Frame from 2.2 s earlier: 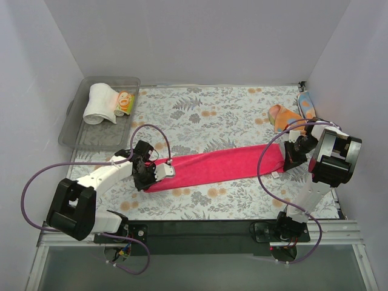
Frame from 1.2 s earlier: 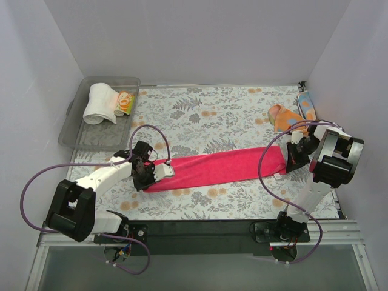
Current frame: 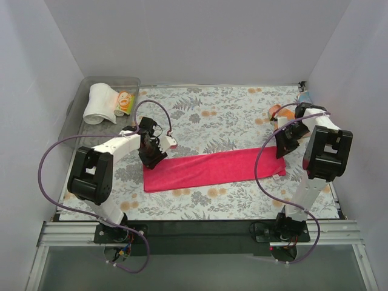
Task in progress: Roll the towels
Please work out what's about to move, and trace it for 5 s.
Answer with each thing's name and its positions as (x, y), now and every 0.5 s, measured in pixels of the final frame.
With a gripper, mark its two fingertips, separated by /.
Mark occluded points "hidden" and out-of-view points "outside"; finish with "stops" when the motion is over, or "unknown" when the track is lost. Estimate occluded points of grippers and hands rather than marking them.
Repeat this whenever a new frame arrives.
pink towel: (214, 169) (216, 170) (215, 160) (211, 155) (211, 155) (211, 155) (211, 155) (211, 155) (211, 155) (213, 155) (222, 156)
robot's left gripper: (150, 162)/(154, 168) (149, 162)/(151, 165) (147, 148)/(148, 150) (143, 145)/(147, 150) (144, 140)/(150, 146) (143, 140)/(149, 146) stops
robot's right gripper: (277, 158)/(279, 157) (281, 172)/(283, 172) (277, 167)/(282, 166) (283, 159)/(286, 158) (280, 150)/(290, 151) (278, 165)/(285, 165) (281, 164)/(289, 163) (281, 158)/(289, 157) (277, 157)/(285, 158) (274, 157)/(277, 157) (292, 156)/(293, 156)

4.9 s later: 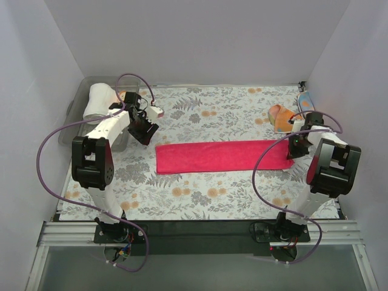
pink towel: (224, 156) (216, 156) (215, 157) (213, 157) (212, 156) (212, 156) (212, 156) (202, 154) (199, 153) (201, 152) (200, 145)
robot's left gripper: (141, 137)/(148, 144) (139, 135)/(153, 146) (138, 133)/(152, 144) (138, 134)/(152, 144) (138, 134)/(152, 144) (146, 134)/(156, 142) (163, 152)/(165, 154) (168, 135)/(169, 136) (169, 121)/(174, 125) (174, 137)/(176, 139) (182, 120)/(189, 126)
robot's right gripper: (288, 158)/(289, 158) (265, 147)/(266, 147) (243, 159)/(244, 158) (239, 160)/(240, 160) (235, 156)/(237, 155) (236, 137)/(239, 136) (247, 149)/(248, 149) (239, 170)/(240, 169) (227, 171)/(229, 169) (230, 178)/(231, 177) (214, 191)/(216, 188)

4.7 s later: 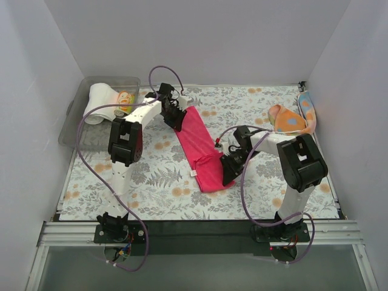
pink towel: (202, 151) (198, 141) (197, 141) (197, 141) (197, 153) (197, 154) (197, 149) stops
robot's left gripper: (178, 129)/(181, 131) (175, 117)/(185, 128) (189, 157)/(189, 167) (196, 178)/(195, 186) (195, 187)/(194, 189) (197, 179)/(197, 181) (191, 170)/(191, 172) (191, 170)/(191, 171) (184, 159)/(185, 168) (189, 175)/(187, 186) (194, 177)/(191, 186)
robot's right gripper: (223, 185)/(225, 183) (214, 170)/(217, 167) (206, 161)/(209, 159) (205, 163)/(208, 162) (209, 171)/(212, 169) (215, 159)/(220, 154) (216, 160)/(220, 156) (204, 167)/(206, 166) (205, 176)/(206, 175) stops

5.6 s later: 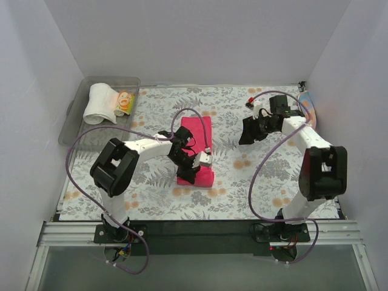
pink towel: (196, 152) (196, 151) (194, 153) (193, 154) (195, 157) (195, 158) (195, 158) (195, 158) (192, 159) stops
robot's left gripper: (194, 181)/(193, 184) (195, 181)/(195, 182) (194, 185)/(194, 185) (194, 185)/(194, 185) (185, 166)/(186, 171) (154, 115)/(164, 132) (179, 166)/(177, 185) (195, 175)/(191, 187) (191, 183)/(190, 186) (188, 185)/(188, 187) (190, 186)/(190, 187)
robot's right gripper: (239, 143)/(246, 139) (224, 149)/(233, 130) (202, 183)/(203, 166) (200, 187)/(199, 182) (200, 188)/(200, 187) (201, 187)/(201, 186) (196, 184)/(196, 184) (196, 184)/(196, 184) (198, 178)/(200, 179) (215, 151)/(219, 146) (210, 168)/(212, 161)

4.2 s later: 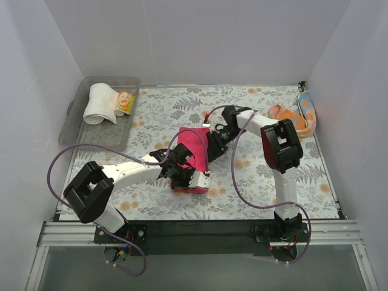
pink towel: (192, 160) (191, 160) (190, 161) (191, 162) (193, 163) (192, 170) (194, 171) (194, 170) (194, 170) stops
robot's left gripper: (188, 187)/(187, 190) (189, 185)/(188, 187) (190, 186)/(190, 187) (190, 186)/(190, 187) (189, 176)/(189, 178) (165, 140)/(168, 145) (173, 167)/(173, 180) (192, 185)/(188, 197) (189, 190)/(188, 193) (189, 188)/(188, 190) (189, 184)/(189, 186)
robot's right gripper: (205, 162)/(209, 161) (220, 160)/(223, 154) (200, 179)/(200, 167) (198, 193)/(196, 180) (197, 186)/(197, 185) (199, 198)/(199, 196) (196, 194)/(196, 194) (196, 192)/(197, 192) (198, 185)/(200, 185) (218, 148)/(224, 141) (212, 172)/(215, 161)

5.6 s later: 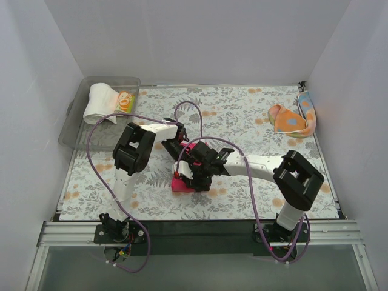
pink towel: (191, 168) (191, 171) (192, 173) (193, 174) (194, 175) (196, 176) stops
robot's left gripper: (189, 183)/(189, 185) (185, 170)/(185, 175) (159, 144)/(164, 157) (180, 173)/(177, 191) (189, 183)/(186, 193) (192, 187)/(189, 192) (193, 189)/(191, 194) (193, 185)/(193, 187) (192, 185)/(193, 186) (192, 185)/(192, 186) (188, 159)/(189, 164)
robot's right gripper: (196, 190)/(196, 181) (196, 187)/(196, 186) (196, 192)/(196, 191) (196, 191)/(196, 191) (196, 191)/(196, 191) (201, 184)/(203, 183) (225, 158)/(232, 146) (224, 165)/(228, 151) (201, 192)/(200, 175) (202, 187)/(202, 183) (201, 189)/(201, 185)

